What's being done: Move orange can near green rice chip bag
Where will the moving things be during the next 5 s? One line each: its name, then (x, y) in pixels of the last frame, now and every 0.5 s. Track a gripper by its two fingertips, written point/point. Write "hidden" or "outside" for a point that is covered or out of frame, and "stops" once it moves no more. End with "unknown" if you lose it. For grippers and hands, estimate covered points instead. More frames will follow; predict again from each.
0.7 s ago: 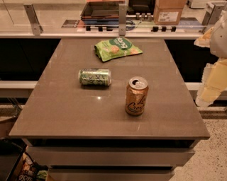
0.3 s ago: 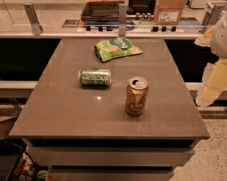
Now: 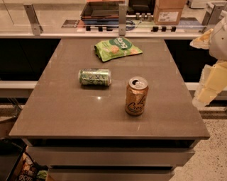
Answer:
orange soda can: (137, 96) (137, 96) (137, 96) (137, 96) (137, 96) (137, 96) (136, 98) (135, 97) (135, 96) (138, 90) (147, 76)
robot gripper: (190, 44)/(196, 104) (174, 51)/(180, 109) (162, 56)/(167, 111) (152, 61)/(155, 112) (143, 65)/(148, 115) (135, 71)/(139, 116) (127, 82)/(129, 105) (127, 82)/(128, 103) (126, 81)/(128, 102) (130, 76)/(131, 96) (140, 63)/(140, 80)

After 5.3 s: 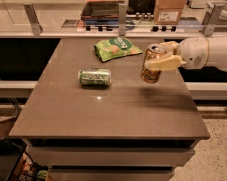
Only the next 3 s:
orange soda can: (154, 64) (159, 46) (159, 34) (154, 35) (151, 39) (149, 43) (149, 47)
robot gripper: (147, 50)/(146, 64) (153, 34)/(151, 45) (152, 23)/(150, 33) (148, 25)/(146, 33) (146, 29)/(143, 37) (144, 34)/(141, 41) (144, 39)/(140, 45)

